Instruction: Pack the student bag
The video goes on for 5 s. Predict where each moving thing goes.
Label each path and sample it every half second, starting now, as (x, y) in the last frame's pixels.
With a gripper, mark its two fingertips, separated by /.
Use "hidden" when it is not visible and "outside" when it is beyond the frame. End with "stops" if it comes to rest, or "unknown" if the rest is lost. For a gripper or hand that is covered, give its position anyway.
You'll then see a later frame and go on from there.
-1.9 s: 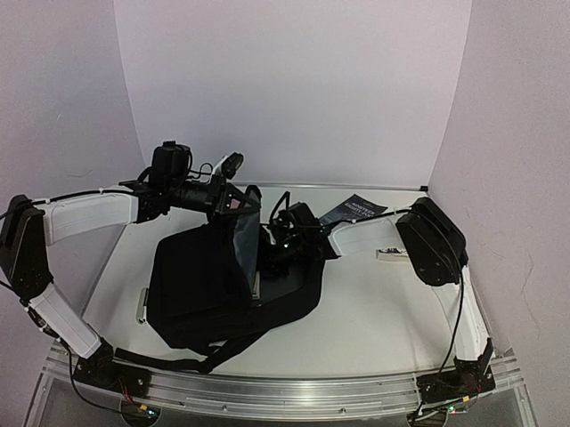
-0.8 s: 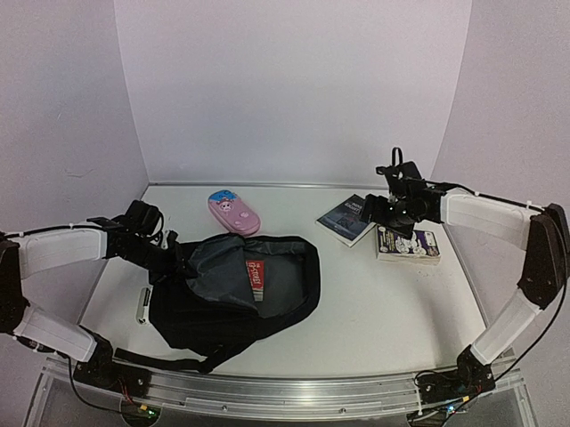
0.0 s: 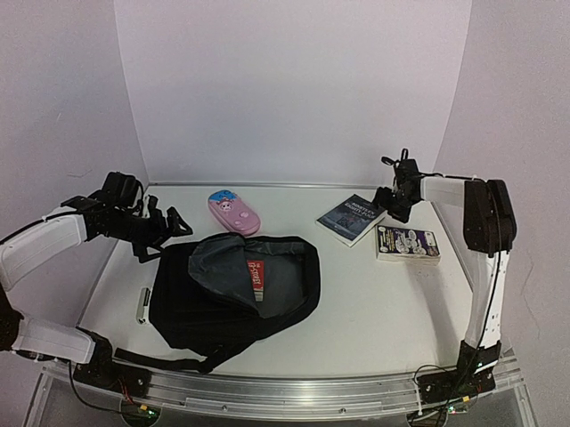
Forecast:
dark blue Nineteen Eighty-Four book: (352, 220) (352, 220) (348, 219) (345, 218) (341, 213) (294, 199) (260, 188) (261, 216) (264, 244) (273, 258) (281, 272)
left gripper: (175, 252)/(192, 232) (175, 249)/(192, 230) (175, 247)/(191, 228) (174, 244)/(191, 224) (185, 212)/(204, 192) (222, 191)/(229, 181) (250, 175)/(248, 174) (246, 205)/(245, 203) (245, 232)/(243, 229) (255, 240)/(253, 237) (265, 247)/(263, 245)
right gripper: (372, 207)/(390, 216) (372, 208)/(387, 214) (375, 206)/(380, 210) (371, 200)/(374, 202) (360, 177)/(363, 180) (316, 156)/(319, 158) (281, 139)/(284, 142) (290, 153)/(300, 159) (297, 170)/(311, 179) (293, 197)/(301, 202) (289, 224)/(291, 224)

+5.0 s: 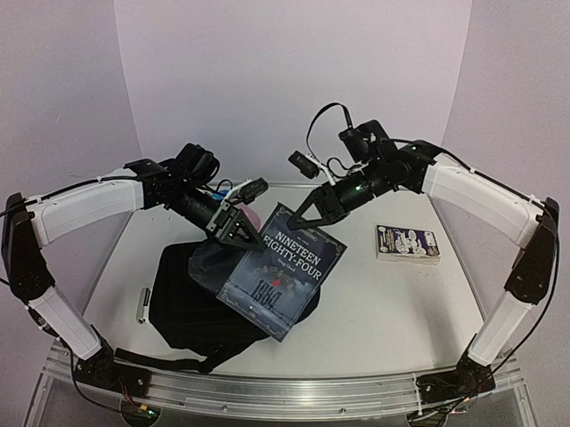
black backpack: (232, 290) (232, 290) (232, 290) (232, 287) (231, 284) (227, 284) (218, 284) (195, 288) (195, 287) (201, 287) (205, 287)
dark blue Nineteen Eighty-Four book: (281, 272) (322, 231) (329, 218) (319, 217) (302, 226) (285, 249) (264, 265) (220, 270) (194, 278) (201, 283) (207, 285)
red paperback book: hidden (229, 281) (229, 281) (229, 281) (228, 281) (224, 283) (216, 285) (188, 292) hidden hidden hidden
small white stapler: (143, 305) (143, 305) (143, 305) (143, 305) (143, 305) (142, 305) (136, 307) (113, 308) stops
left gripper: (265, 247)/(263, 245) (196, 236)/(217, 222) (200, 254)/(208, 247) (203, 241)/(204, 238) (205, 215)/(204, 213) (205, 215)/(204, 212) (206, 213)/(205, 210) (217, 212)/(216, 209) (234, 209)/(233, 207) (230, 206)/(229, 203) (226, 207)/(225, 204)
right gripper: (289, 224)/(291, 224) (338, 194)/(340, 197) (351, 185)/(354, 189) (347, 188)/(349, 191) (332, 199)/(335, 203) (319, 226)/(322, 230) (297, 243)/(300, 246) (245, 244)/(248, 248) (219, 255)/(223, 259) (233, 225)/(245, 237) (265, 227)/(281, 238)

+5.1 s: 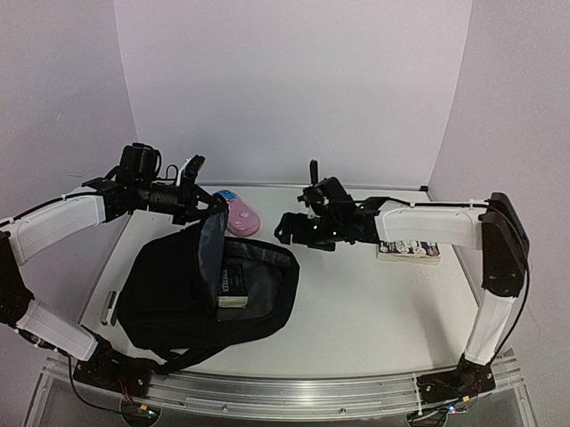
black backpack: (205, 287) (223, 283) (261, 282) stops
dark blue Nineteen Eighty-Four book: (207, 285) (226, 281) (267, 272) stops
purple paperback book: (407, 244) (407, 244) (407, 244) (407, 244) (407, 244) (405, 243) (402, 242) (405, 235) (384, 202) (344, 177) (305, 194)
left gripper: (226, 207)/(225, 205) (225, 209)/(224, 206) (225, 236)/(224, 233) (223, 253)/(222, 251) (223, 254)/(222, 252) (217, 256)/(222, 248) (208, 251)/(220, 238) (203, 245)/(220, 230) (221, 214)/(234, 204) (254, 194)/(264, 187) (271, 190)/(270, 185)
right gripper: (274, 234)/(289, 244) (306, 245)/(313, 250) (344, 238)/(355, 244) (410, 228)/(433, 248) (432, 248)/(446, 265) (429, 248)/(438, 258) (427, 243)/(431, 248) (431, 223)/(434, 227) (410, 179)/(413, 182) (365, 138)/(368, 140) (316, 145)/(319, 147)

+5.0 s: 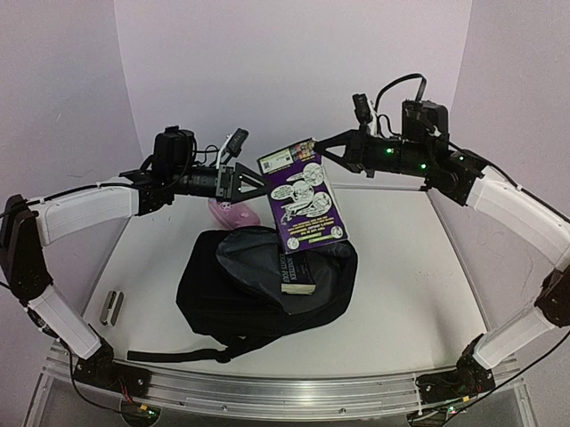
purple paperback book: (303, 196) (295, 198) (281, 243) (276, 256) (281, 247) (339, 209) (332, 225) (331, 240) (298, 248) (276, 256) (269, 262)
left gripper: (272, 189)/(270, 185) (277, 191)/(275, 189) (266, 229)/(265, 227) (261, 240)/(262, 236) (256, 233)/(263, 226) (206, 234)/(228, 221) (221, 240)/(230, 230) (229, 233)/(230, 230) (241, 201)/(240, 199) (242, 206)/(241, 203) (238, 222)/(237, 219)
right gripper: (313, 146)/(315, 148) (308, 149)/(311, 151) (299, 179)/(313, 187) (282, 214)/(290, 216) (285, 218)/(288, 218) (353, 187)/(355, 189) (347, 204)/(350, 207) (349, 219)/(352, 223) (314, 229)/(317, 233) (299, 227)/(303, 233) (304, 215)/(310, 227)

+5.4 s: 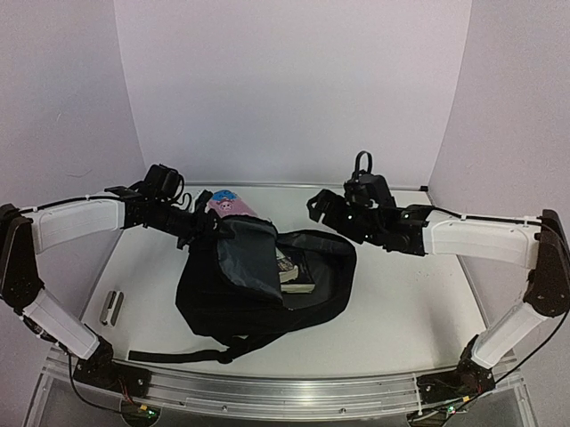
pink and blue pencil case: (234, 213) (234, 213) (234, 213) (236, 212) (240, 204) (247, 179) (251, 157) (247, 151) (258, 157) (317, 171) (350, 192)
left gripper: (234, 236)/(233, 233) (191, 215)/(207, 194) (208, 213)/(219, 198) (215, 210)/(222, 200) (220, 200)/(225, 193) (225, 171)/(229, 164) (226, 145)/(230, 140) (219, 143)/(223, 135) (215, 166)/(223, 149) (214, 211)/(226, 197) (220, 239)/(230, 234)
right gripper: (308, 205)/(316, 221) (325, 202)/(331, 218) (326, 202)/(332, 218) (326, 202)/(332, 218) (321, 198)/(329, 215) (304, 182)/(317, 202) (287, 171)/(302, 190) (273, 175)/(279, 183) (281, 176)/(284, 180) (334, 185)/(338, 189) (367, 200)/(370, 204)

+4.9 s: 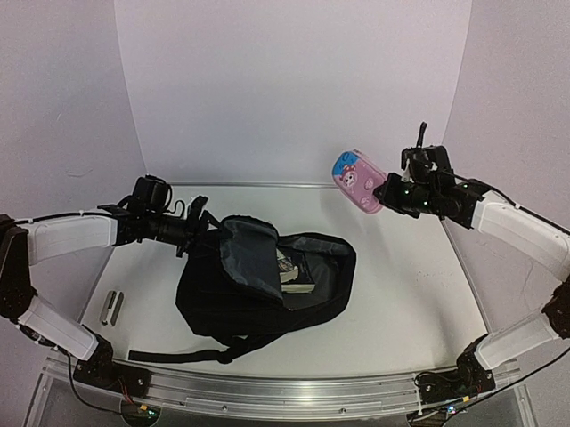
black backpack: (263, 280) (263, 277) (256, 276) (247, 274) (238, 273) (237, 271) (237, 273) (237, 278) (237, 284) stops
dark blue Nineteen Eighty-Four book: (271, 271) (271, 271) (264, 273) (255, 276) (246, 278) (246, 278) (246, 278) hidden hidden hidden hidden
purple paperback book: (263, 268) (263, 268) (254, 270) (244, 272) (234, 274) hidden (233, 274) hidden hidden hidden hidden
pink and blue pencil case: (360, 181) (319, 220) (288, 238) (259, 252) (228, 265) (210, 271) (209, 273) hidden hidden hidden hidden
left gripper: (214, 245)/(228, 232) (225, 229)/(226, 226) (229, 222)/(228, 219) (233, 216)/(232, 213) (238, 210)/(237, 207) (249, 207)/(248, 205) (251, 211)/(250, 208) (245, 223)/(254, 218) (237, 235)/(258, 228) (221, 228)/(250, 224) (206, 221)/(243, 219)
right gripper: (373, 191)/(377, 196) (344, 221)/(347, 223) (312, 237)/(315, 239) (281, 249)/(284, 251) (249, 262)/(252, 265) (232, 269)/(236, 273) (280, 215)/(297, 228) (297, 208)/(317, 220) (301, 214)/(321, 222) (294, 215)/(314, 222) (286, 216)/(307, 222)

